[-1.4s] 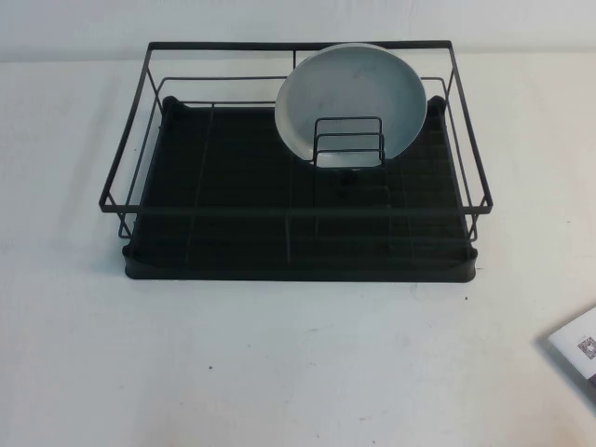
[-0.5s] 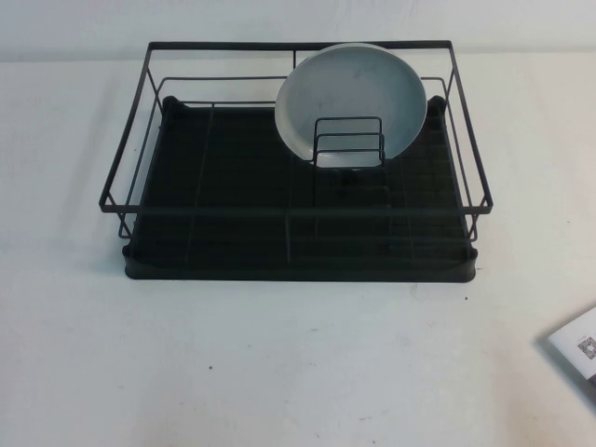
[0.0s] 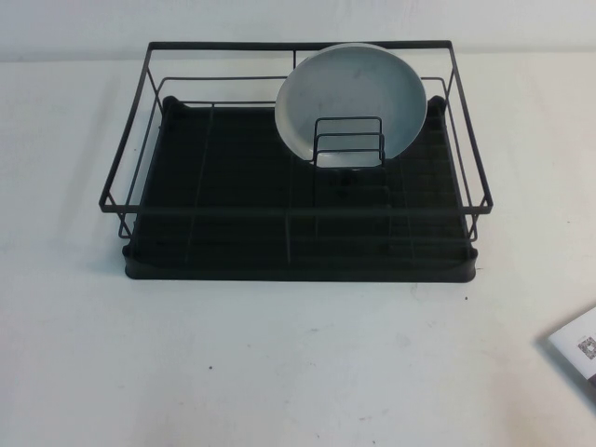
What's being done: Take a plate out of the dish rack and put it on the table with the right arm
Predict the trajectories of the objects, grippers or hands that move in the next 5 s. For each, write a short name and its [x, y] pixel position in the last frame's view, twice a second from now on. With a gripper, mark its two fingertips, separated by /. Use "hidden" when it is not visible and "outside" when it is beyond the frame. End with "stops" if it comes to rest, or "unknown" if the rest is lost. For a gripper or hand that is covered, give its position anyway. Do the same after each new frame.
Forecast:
grey-blue round plate: [351, 105] [351, 105] [351, 105] [351, 105] [351, 105] [351, 105] [351, 105] [351, 105] [351, 105] [351, 99] [355, 61]
robot's right gripper: outside outside outside outside outside [392, 39]/[410, 15] [391, 64]/[408, 40] [389, 71]/[407, 47] [382, 83]/[396, 62] [384, 79]/[393, 65] [390, 62]/[394, 57]

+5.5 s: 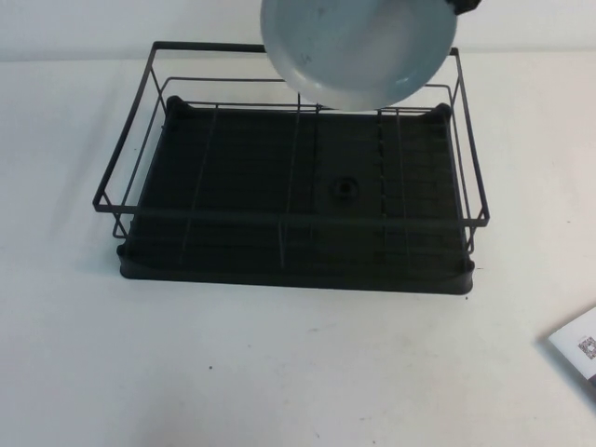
grey-blue round plate: [359, 23] [441, 118] [450, 236] [375, 330] [356, 343] [356, 351] [352, 356] stops
robot's right gripper: outside outside [543, 284]/[551, 283] [437, 329]/[442, 331] [421, 353]/[427, 355] [414, 349]/[444, 359] [450, 339]/[484, 343] [539, 337]/[540, 336] outside outside outside

